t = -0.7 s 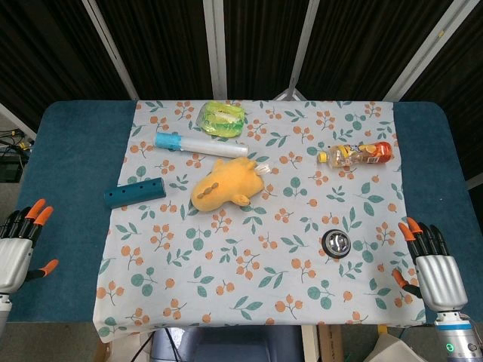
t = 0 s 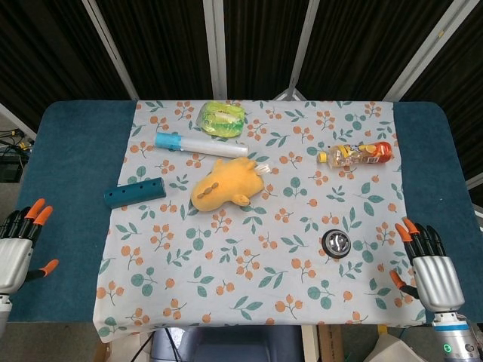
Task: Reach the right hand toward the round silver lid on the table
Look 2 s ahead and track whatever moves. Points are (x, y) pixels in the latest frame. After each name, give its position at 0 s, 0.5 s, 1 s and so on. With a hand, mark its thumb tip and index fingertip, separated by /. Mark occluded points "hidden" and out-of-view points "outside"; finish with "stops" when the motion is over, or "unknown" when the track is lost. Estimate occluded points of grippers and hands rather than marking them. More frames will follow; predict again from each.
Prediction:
right robot hand: (391, 271)/(396, 225) (377, 262)/(370, 226) (359, 263)/(347, 231) (355, 269)/(342, 234) (357, 278)/(340, 236)

